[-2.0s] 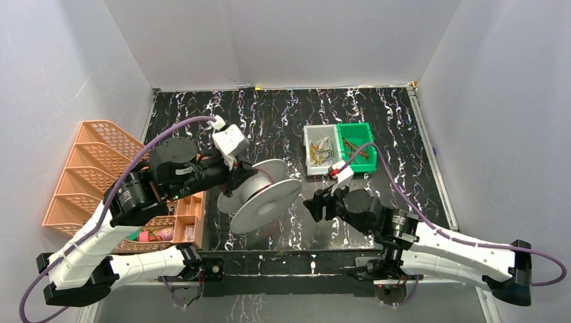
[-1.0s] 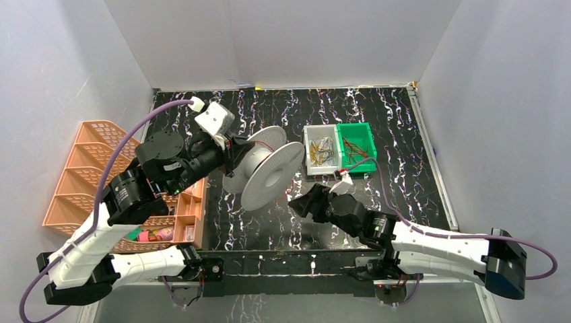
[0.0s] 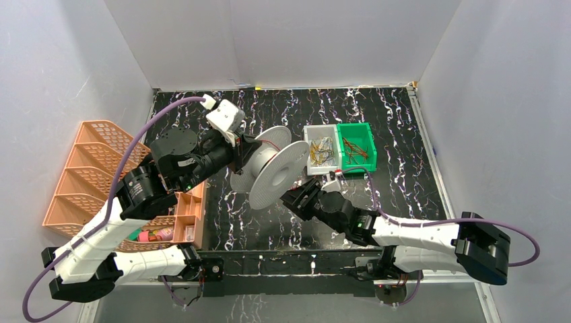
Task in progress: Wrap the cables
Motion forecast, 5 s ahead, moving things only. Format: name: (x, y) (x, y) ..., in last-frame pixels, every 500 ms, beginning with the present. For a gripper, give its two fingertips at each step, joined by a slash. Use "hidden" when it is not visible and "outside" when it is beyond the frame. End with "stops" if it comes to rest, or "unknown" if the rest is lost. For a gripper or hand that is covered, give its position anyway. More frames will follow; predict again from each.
white cable spool: (269, 167) (270, 168) (271, 167) (262, 148) (249, 135) (241, 138) (242, 155) (249, 179) (257, 195) (264, 199) (268, 192)
thin red cable: (271, 168) (272, 169) (273, 169) (266, 170) (252, 184) (252, 193) (264, 179) (269, 178) (268, 186) (271, 191) (273, 187)
robot's left gripper: (260, 139)/(262, 140) (261, 139)/(262, 141) (261, 140)/(262, 141) (249, 123)/(251, 124) (233, 112)/(235, 112) (233, 118)/(235, 118) (237, 134)/(239, 134) (248, 157)/(250, 158) (259, 175)/(260, 176) (259, 178)/(261, 179) (257, 163)/(259, 164)
robot's right gripper: (278, 193)/(284, 201) (278, 194)/(283, 200) (280, 196)/(280, 196) (279, 213)/(279, 213) (262, 242)/(262, 242) (270, 236)/(270, 236) (291, 194)/(291, 194) (298, 167)/(298, 167) (322, 142)/(322, 142) (324, 176)/(324, 176) (312, 194)/(312, 194)

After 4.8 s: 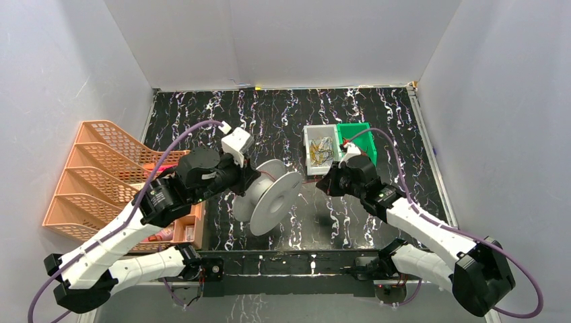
white cable spool: (268, 196) (270, 185) (275, 171) (275, 165) (275, 170) (281, 178) (285, 178) (289, 177) (293, 177) (299, 185) (299, 189)
thin red cable: (272, 190) (275, 183) (278, 174) (277, 171) (277, 174) (282, 181) (285, 180) (289, 180) (293, 179) (297, 186) (298, 189)
robot's left gripper: (259, 172)/(261, 173) (255, 158)/(256, 158) (261, 144)/(263, 144) (261, 140)/(263, 140) (260, 141)/(262, 141) (273, 155)/(275, 155) (277, 161)/(279, 161) (265, 166)/(267, 166) (268, 173)/(270, 172) (270, 176)/(271, 175) (280, 186)/(281, 186)
robot's right gripper: (318, 183)/(318, 183) (308, 199)/(308, 199) (291, 213)/(291, 213) (274, 206)/(274, 206) (272, 199)/(272, 199) (279, 190)/(279, 190) (285, 190)/(285, 190) (292, 191)/(292, 191) (294, 186)/(294, 186) (290, 184)/(290, 184) (277, 172)/(281, 172)

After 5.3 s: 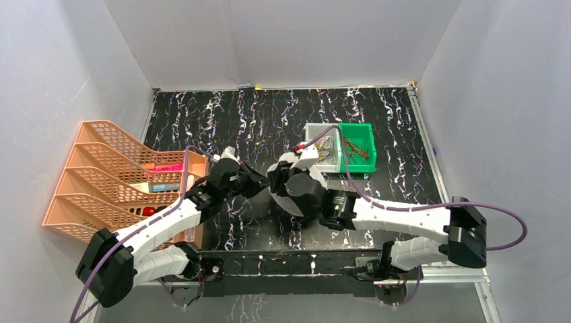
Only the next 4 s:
white cable spool: (296, 187) (285, 181) (279, 169) (280, 160) stops
thin red cable: (295, 187) (284, 183) (278, 172) (280, 163) stops
robot's left gripper: (272, 181)/(272, 180) (260, 177)/(261, 176) (251, 166)/(252, 165) (255, 160)/(255, 159) (250, 167)/(253, 163) (240, 176)/(248, 167) (230, 162)/(244, 152) (235, 141)/(262, 138) (229, 144)/(258, 149)
robot's right gripper: (269, 172)/(280, 171) (284, 162)/(297, 160) (306, 162)/(320, 161) (319, 172)/(333, 172) (320, 175)/(334, 175) (319, 176)/(334, 176) (316, 179)/(338, 179) (325, 170)/(349, 172) (339, 158)/(365, 162)

